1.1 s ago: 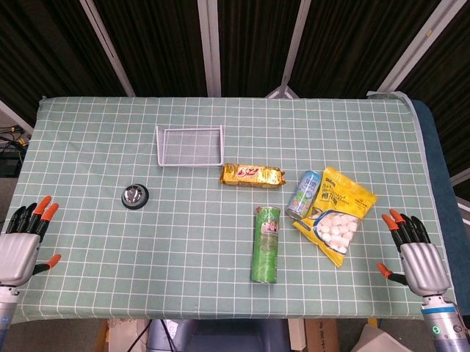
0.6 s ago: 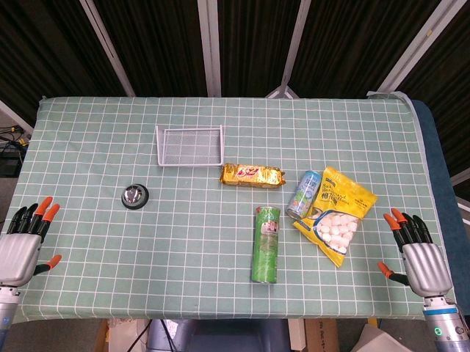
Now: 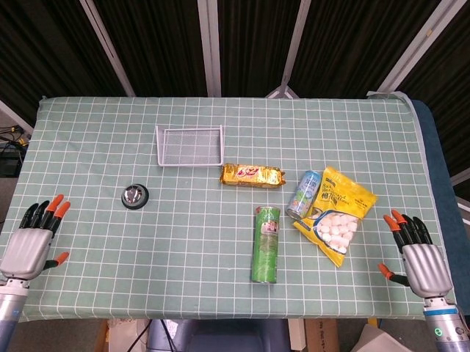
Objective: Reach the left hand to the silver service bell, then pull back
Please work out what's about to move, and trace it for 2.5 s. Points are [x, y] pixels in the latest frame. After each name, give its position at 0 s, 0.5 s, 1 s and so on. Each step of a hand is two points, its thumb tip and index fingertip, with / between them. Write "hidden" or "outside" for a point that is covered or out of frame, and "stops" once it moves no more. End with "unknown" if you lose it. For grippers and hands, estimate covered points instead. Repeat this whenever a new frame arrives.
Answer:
left robot hand: [68, 254]/[69, 203] [104, 220]/[114, 185] [118, 218]/[128, 185] [120, 221]/[131, 187] [124, 212]/[133, 178] [101, 229]/[104, 181]

